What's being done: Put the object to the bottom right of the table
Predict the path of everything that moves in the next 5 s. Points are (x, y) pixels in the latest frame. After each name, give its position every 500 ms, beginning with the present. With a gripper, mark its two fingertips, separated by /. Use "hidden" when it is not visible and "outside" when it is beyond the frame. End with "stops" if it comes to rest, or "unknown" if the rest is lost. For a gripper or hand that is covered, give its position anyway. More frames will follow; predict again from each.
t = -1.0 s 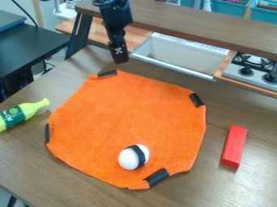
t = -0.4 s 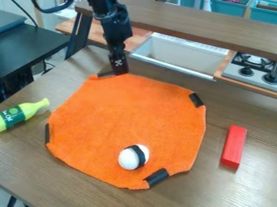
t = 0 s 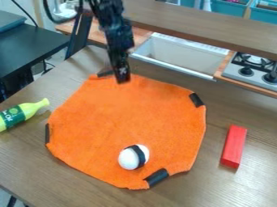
white sushi toy with black band: (134, 157) (134, 157) (134, 157) (134, 157) (134, 157) (133, 156) (132, 156) (136, 152) (150, 150) (175, 162) (200, 180)
black robot gripper: (124, 82)/(122, 70) (129, 103)/(127, 90) (133, 123)/(132, 108) (140, 144)/(139, 128) (147, 157)/(145, 141) (143, 159)/(139, 145) (136, 156)/(129, 144) (141, 150)/(135, 142) (155, 145)/(149, 140) (182, 160)/(173, 152) (210, 184)/(198, 172)

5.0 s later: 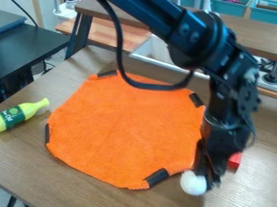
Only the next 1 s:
white sushi toy with black band: (200, 180) (205, 187) (207, 189)
black robot gripper: (210, 184)/(198, 172) (213, 187)/(200, 178) (192, 171)/(181, 167)

